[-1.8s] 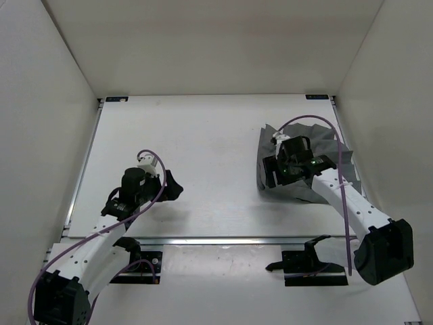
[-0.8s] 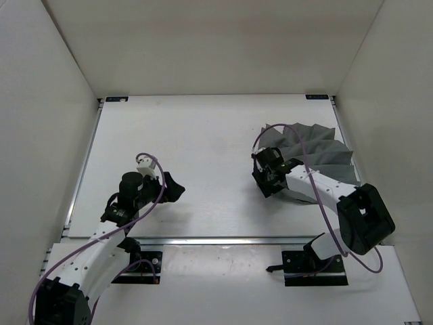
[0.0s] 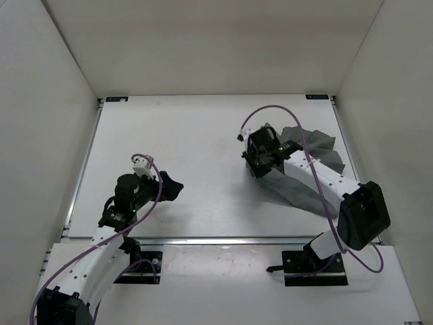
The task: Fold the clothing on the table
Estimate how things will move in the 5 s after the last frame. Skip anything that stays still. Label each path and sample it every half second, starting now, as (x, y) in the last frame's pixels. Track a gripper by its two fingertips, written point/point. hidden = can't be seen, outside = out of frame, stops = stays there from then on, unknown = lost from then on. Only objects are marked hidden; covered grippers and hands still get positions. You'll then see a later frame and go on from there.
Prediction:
grey pleated skirt: (301, 169) (273, 184) (281, 182) (285, 176) (286, 176) (286, 176) (286, 176) (284, 174) (280, 171) (254, 136) (233, 108)
robot's left gripper: (165, 182)/(184, 183) (173, 177)/(179, 178) (195, 171)/(203, 172) (204, 168)/(218, 173) (212, 159)/(223, 165) (214, 164)/(224, 160) (221, 168)/(227, 156) (227, 163)/(230, 157) (217, 150)/(217, 150) (188, 102)/(188, 102) (183, 72)/(183, 72)
robot's right gripper: (252, 175)/(252, 175) (258, 172)/(258, 172) (285, 175)/(285, 175) (299, 166)/(299, 166) (299, 167)/(299, 167) (295, 166)/(295, 166) (294, 165)/(294, 165) (291, 165)/(291, 165) (289, 161)/(289, 161) (285, 120)/(285, 120) (273, 69)/(273, 69)

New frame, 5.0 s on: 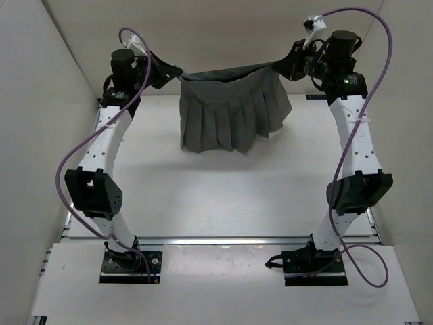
grey pleated skirt: (232, 106) (233, 130) (233, 153) (234, 172) (236, 168) (236, 168) (236, 168) (232, 168) (215, 169) (205, 174) (203, 175)
robot's left gripper: (182, 68)/(182, 68) (181, 146)/(181, 146) (180, 176)/(180, 176) (179, 149)/(193, 139) (172, 150)/(189, 143) (170, 158)/(170, 158) (164, 170)/(174, 166) (166, 175)/(175, 171) (174, 172)/(174, 172) stops
robot's right gripper: (274, 67)/(274, 67) (263, 161)/(263, 161) (269, 180)/(269, 180) (269, 145)/(273, 146) (285, 147)/(296, 150) (292, 162)/(302, 165) (291, 166)/(300, 169) (286, 161)/(286, 161) (209, 156)/(209, 156) (180, 170)/(180, 170) (181, 178)/(181, 178)

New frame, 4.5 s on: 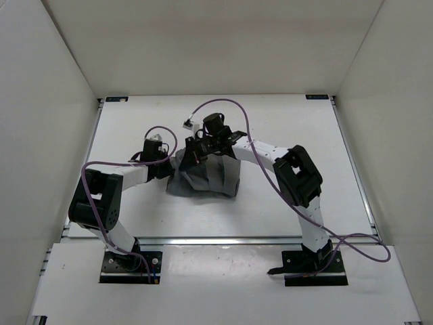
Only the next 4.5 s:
grey pleated skirt: (205, 174) (203, 175) (243, 166) (241, 163) (238, 162) (239, 161) (235, 161) (231, 161) stops
robot's left gripper: (174, 172)/(174, 172) (172, 175)/(172, 175) (189, 183)/(190, 182) (194, 176)/(197, 174) (198, 174)/(204, 171) (207, 176)/(207, 176) (209, 181)/(209, 181) (205, 181)/(205, 181) (181, 171)/(195, 161) (171, 183)/(190, 178)
robot's right gripper: (180, 170)/(180, 170) (181, 178)/(181, 178) (233, 169)/(233, 169) (229, 165)/(229, 165) (224, 152)/(224, 152) (223, 154)/(223, 154) (203, 153)/(203, 153) (200, 170)/(203, 169) (223, 150)/(236, 148) (245, 165)/(260, 164)

